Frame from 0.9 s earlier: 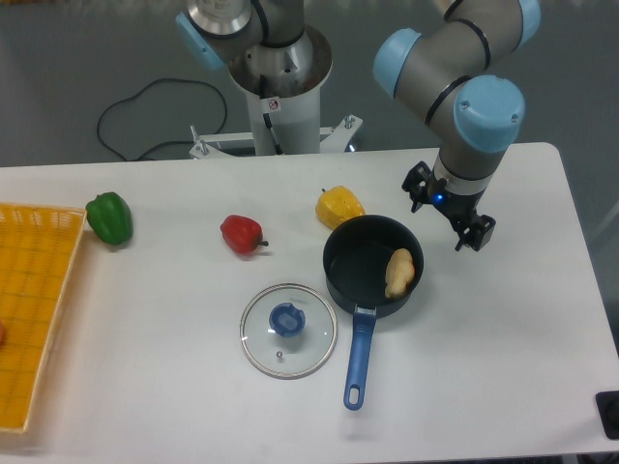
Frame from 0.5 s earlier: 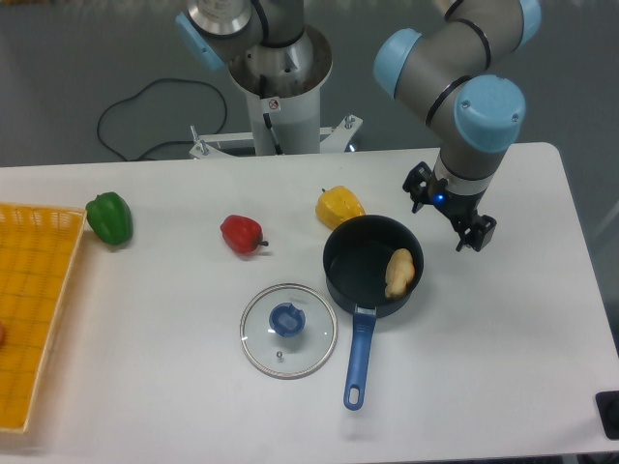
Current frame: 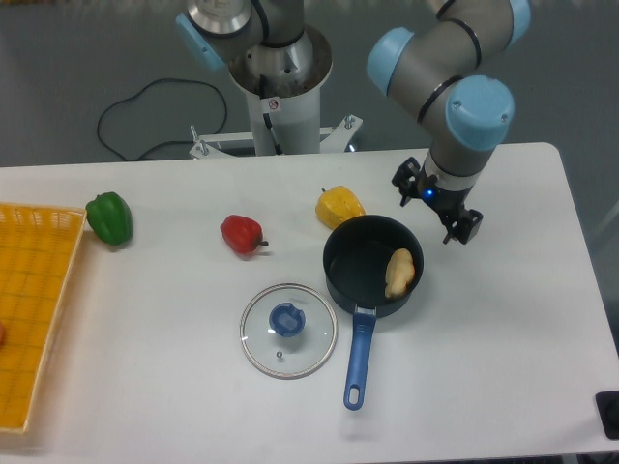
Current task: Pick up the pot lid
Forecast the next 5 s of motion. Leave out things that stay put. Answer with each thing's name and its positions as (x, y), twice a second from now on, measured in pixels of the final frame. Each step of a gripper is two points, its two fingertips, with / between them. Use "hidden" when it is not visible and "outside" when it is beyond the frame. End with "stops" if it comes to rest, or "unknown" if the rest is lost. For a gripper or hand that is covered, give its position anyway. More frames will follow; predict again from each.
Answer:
glass pot lid with blue knob: (288, 331) (288, 331) (288, 331) (288, 331) (288, 331) (288, 331) (288, 331) (288, 331) (287, 331) (279, 331) (272, 331)
gripper: (443, 237)/(404, 203) (422, 224)/(376, 198) (374, 255)/(322, 241) (320, 292)/(269, 279) (306, 305)/(255, 295) (309, 313)/(259, 303) (314, 318)/(265, 308) (310, 323)/(262, 313) (306, 324)/(265, 316) (302, 325)/(269, 318) (296, 323)/(267, 317)

